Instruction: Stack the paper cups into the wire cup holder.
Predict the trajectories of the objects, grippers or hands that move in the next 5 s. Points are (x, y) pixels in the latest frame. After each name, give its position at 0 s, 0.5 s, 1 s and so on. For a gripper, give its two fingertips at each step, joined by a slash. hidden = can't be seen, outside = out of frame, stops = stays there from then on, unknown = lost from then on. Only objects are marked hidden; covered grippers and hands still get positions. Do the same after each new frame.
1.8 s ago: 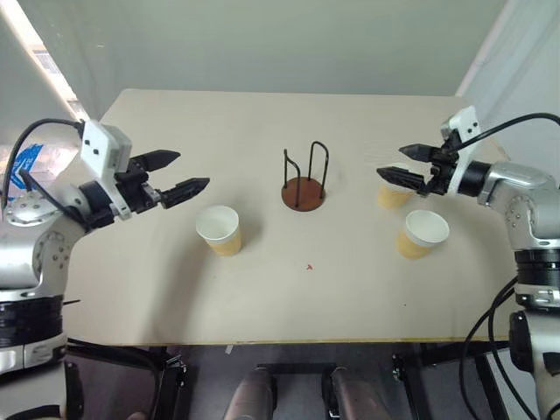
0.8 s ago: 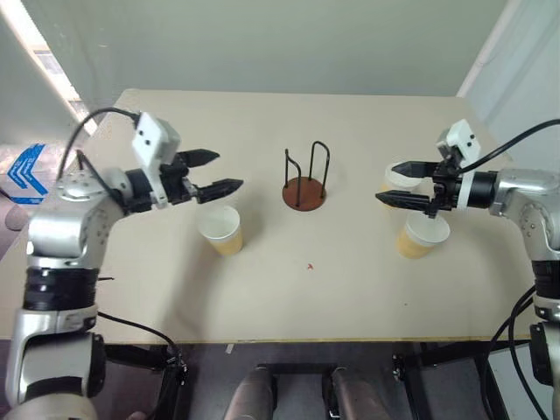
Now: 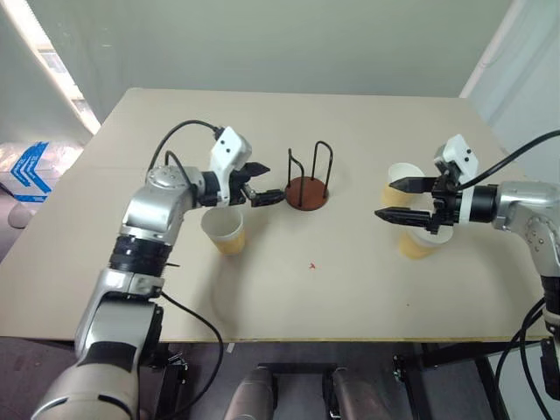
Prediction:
wire cup holder with wooden base: (307, 181) (307, 181) (314, 182) (325, 206) (337, 229) (338, 247) (331, 246) stops
yellow and white paper cup: (403, 186) (403, 186) (403, 186) (403, 186) (403, 186) (403, 186) (403, 186) (403, 186) (403, 186) (403, 186) (378, 177)
left gripper: (270, 169)/(287, 194) (286, 168)/(305, 191) (308, 169)/(322, 189) (325, 196)/(332, 208) (341, 223)/(341, 228) (334, 246)/(336, 262) (320, 209)/(325, 243) (285, 186)/(296, 222) (246, 170)/(263, 205) (236, 171)/(253, 205) (232, 179)/(248, 213)
right gripper: (388, 185)/(374, 212) (386, 189)/(372, 216) (383, 186)/(368, 214) (412, 184)/(396, 217) (440, 183)/(423, 220) (436, 180)/(421, 220) (426, 180)/(412, 219) (417, 175)/(405, 212) (409, 169)/(398, 203) (400, 177)/(394, 195) (378, 176)/(376, 184)

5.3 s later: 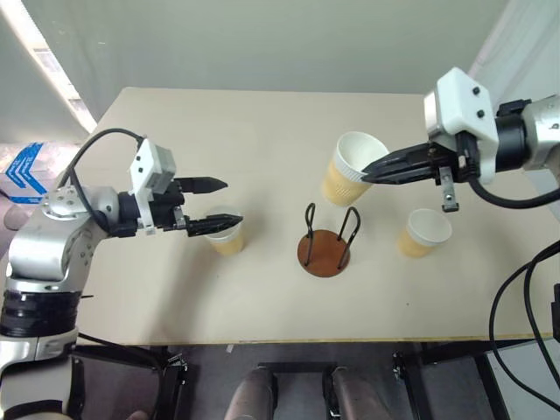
yellow and white paper cup: (353, 168) (340, 185) (333, 216) (326, 236) (326, 236) (326, 236) (326, 236) (326, 236) (327, 237) (330, 237) (335, 238)
yellow and white paper cup: (223, 230) (223, 230) (223, 230) (223, 230) (223, 230) (223, 228) (223, 224) (223, 220) (278, 200) (328, 187) (336, 214)
left gripper: (228, 185)/(243, 218) (235, 183)/(249, 216) (225, 186)/(238, 222) (214, 195)/(221, 235) (219, 207)/(215, 250) (224, 214)/(217, 251) (223, 220)/(221, 242) (221, 226)/(224, 234) (271, 203)/(275, 215) (319, 188)/(322, 202) (336, 208)/(333, 224)
right gripper: (362, 171)/(361, 178) (348, 190)/(347, 197) (342, 196)/(343, 214) (338, 189)/(340, 219) (341, 189)/(342, 219) (344, 190)/(345, 220) (349, 186)/(349, 215) (353, 182)/(353, 211) (374, 199)/(374, 230) (394, 216)/(393, 249) (404, 205)/(398, 238)

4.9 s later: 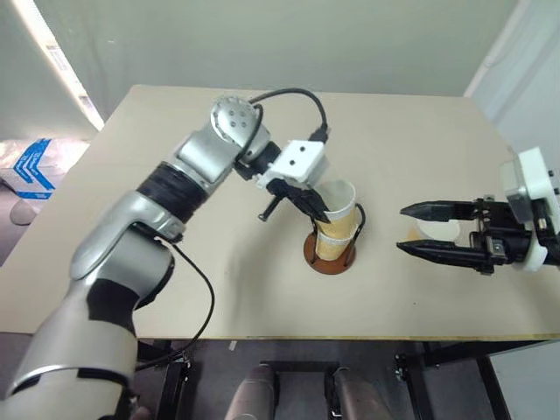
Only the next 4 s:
yellow and white paper cup: (334, 210) (342, 228) (342, 228) (336, 227) stops
yellow and white paper cup: (424, 234) (424, 234) (424, 234) (426, 230) (425, 200) (378, 197) (349, 202) (338, 222) (333, 221)
left gripper: (329, 211)/(331, 223) (362, 197)/(344, 228) (297, 178)/(291, 218) (253, 168)/(259, 206) (230, 180)/(237, 214) (230, 183)/(239, 216) (232, 184)/(242, 216) (222, 181)/(236, 211) (200, 174)/(222, 199)
right gripper: (400, 211)/(396, 244) (418, 184)/(409, 213) (423, 209)/(415, 234) (425, 227)/(423, 242) (429, 205)/(420, 213) (383, 203)/(378, 214) (356, 210)/(352, 221) (365, 133)/(358, 163) (406, 179)/(390, 189)

